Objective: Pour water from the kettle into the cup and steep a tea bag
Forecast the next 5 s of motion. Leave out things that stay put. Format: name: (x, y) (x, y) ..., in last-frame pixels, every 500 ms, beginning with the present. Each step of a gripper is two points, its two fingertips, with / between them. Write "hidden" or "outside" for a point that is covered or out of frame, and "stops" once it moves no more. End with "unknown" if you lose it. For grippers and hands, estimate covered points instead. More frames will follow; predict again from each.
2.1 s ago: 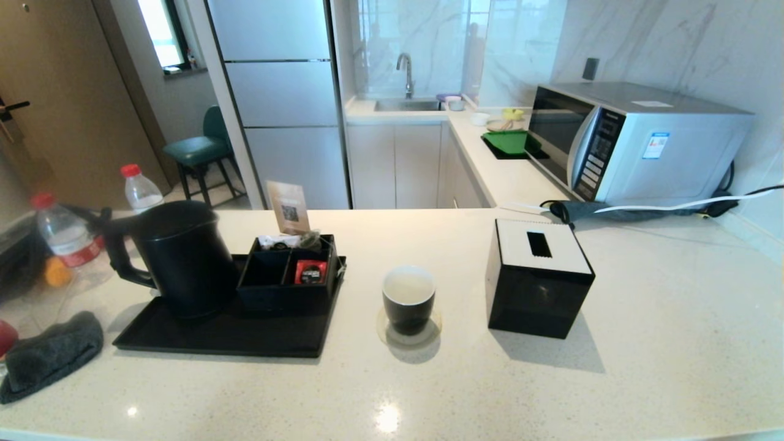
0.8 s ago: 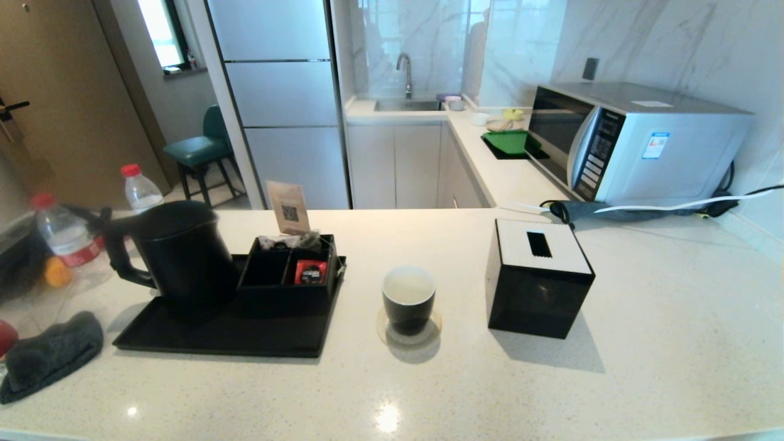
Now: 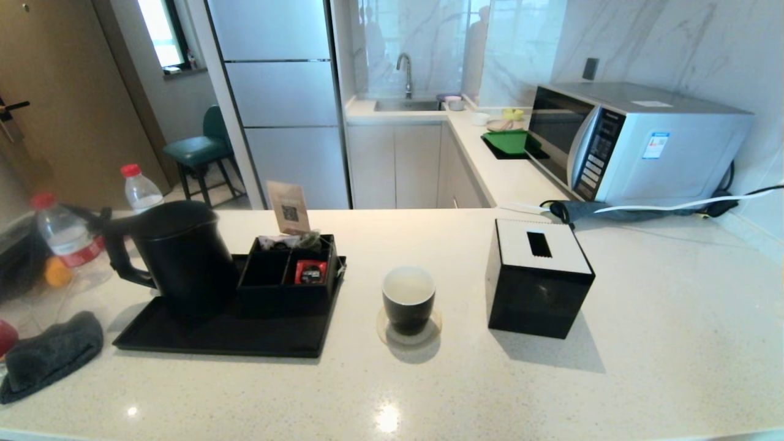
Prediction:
robot's left gripper: outside outside (30, 246)/(32, 245) (46, 278)/(95, 272) (55, 279)/(117, 272) (62, 280)/(127, 272) (59, 274)/(126, 266) (57, 267)/(125, 259) (67, 259)/(133, 253) (97, 240)/(157, 237) (118, 239)/(174, 239)

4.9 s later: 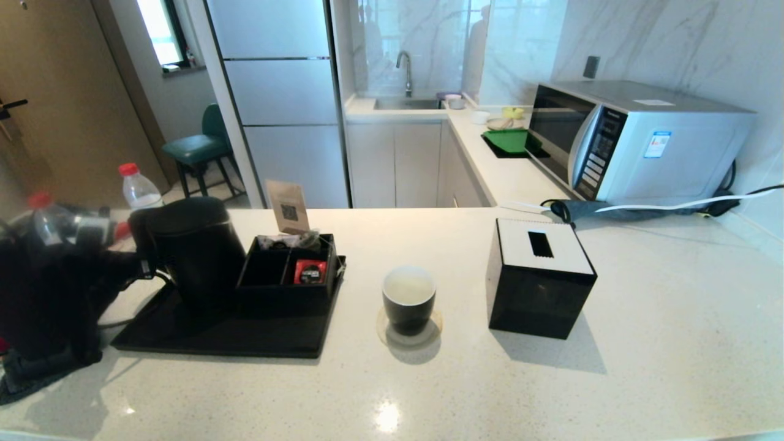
black electric kettle: (195, 254) (196, 252) (196, 252) (202, 250) (207, 249) (207, 248) (202, 248) (193, 249) (185, 250) (177, 253) (179, 256)
robot's left gripper: (116, 238)/(173, 238) (126, 239)/(178, 242) (126, 223)/(177, 228) (136, 216)/(186, 221) (150, 217)/(194, 223) (166, 219)/(178, 220) (164, 215)/(173, 216) (152, 213)/(162, 214) (128, 218)/(140, 219) (115, 227)/(127, 227) (123, 241)/(135, 240)

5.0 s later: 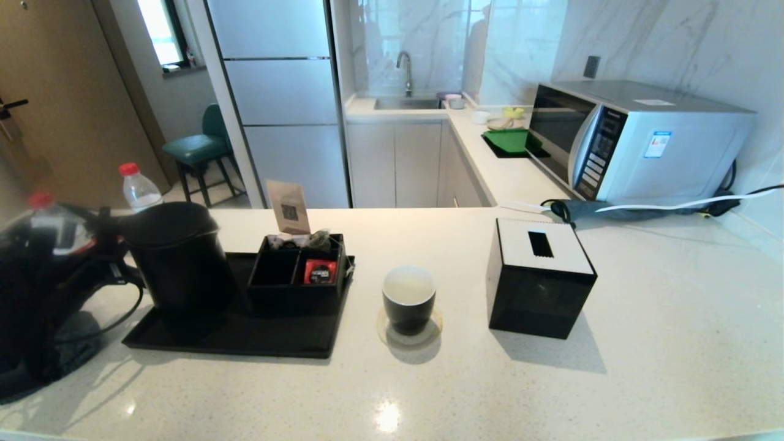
black electric kettle: (179, 256) (191, 271) (188, 273) (187, 272) (189, 272) (193, 271) (195, 269) (198, 269) stops
robot's left gripper: (123, 241)/(135, 240) (133, 257)/(145, 256) (130, 258)/(141, 257) (128, 255)/(140, 254) (115, 259)/(152, 256) (110, 258)/(160, 255) (111, 251)/(164, 248) (123, 245)/(175, 243) (132, 237)/(183, 236) (145, 235)/(173, 235) (151, 235)/(163, 235)

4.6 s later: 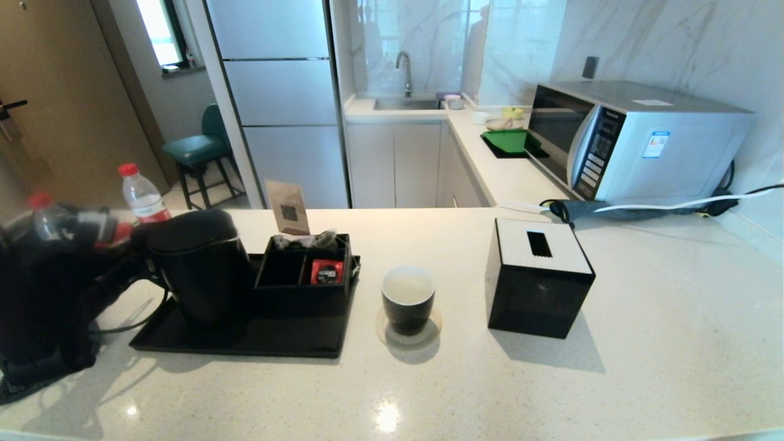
black electric kettle: (202, 265) (198, 264) (194, 263) (185, 257) (167, 262) (164, 273) (193, 282) (228, 285) (270, 276) (295, 277) (291, 282)
robot's left gripper: (147, 235)/(171, 235) (151, 235)/(163, 235) (144, 228)/(157, 228) (129, 218)/(142, 218) (102, 220)/(117, 219) (95, 228)/(111, 227) (122, 235)/(138, 235) (169, 225)/(185, 226) (213, 212)/(229, 213) (227, 219)/(244, 221) (218, 223)/(236, 225)

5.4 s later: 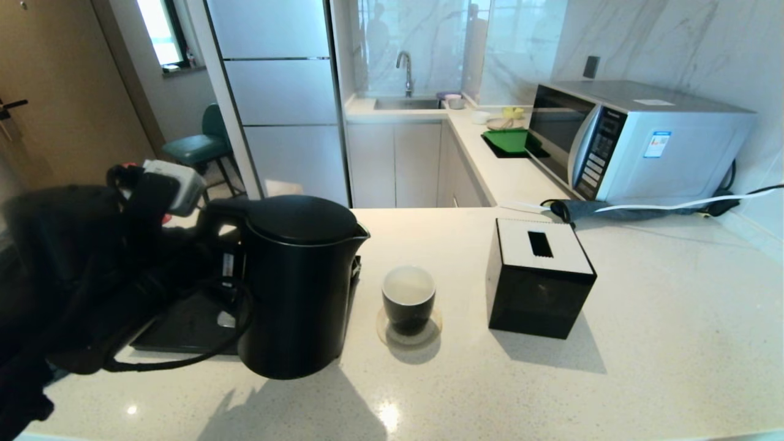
black electric kettle: (293, 283) (314, 275) (314, 285) (311, 278) (319, 276) (325, 276) (318, 285) stops
robot's left gripper: (222, 222)/(239, 226) (240, 216)/(257, 219) (247, 221)/(263, 227) (242, 214)/(259, 220) (253, 211)/(269, 217) (257, 209)/(273, 216) (255, 217)/(271, 224) (257, 217)/(272, 225) (256, 214)/(271, 222) (259, 213)/(273, 222) (263, 209)/(277, 219)

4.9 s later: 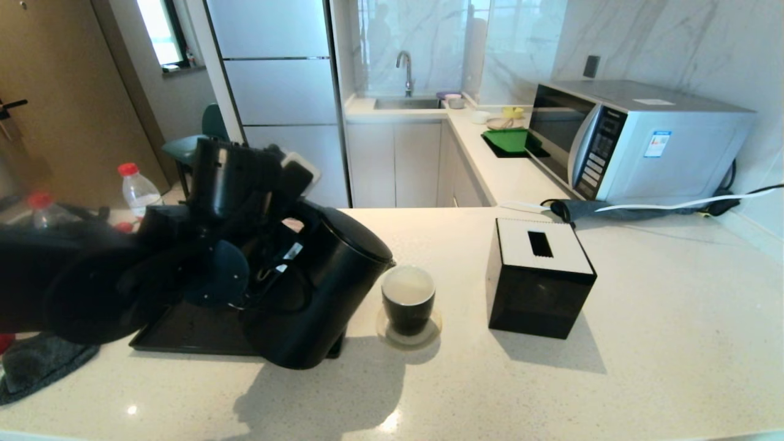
robot's left gripper: (261, 211)/(276, 220) (267, 209)/(281, 219) (267, 212)/(281, 222) (267, 212)/(281, 222) (268, 208)/(281, 219) (272, 205)/(285, 215) (274, 200)/(287, 211) stops

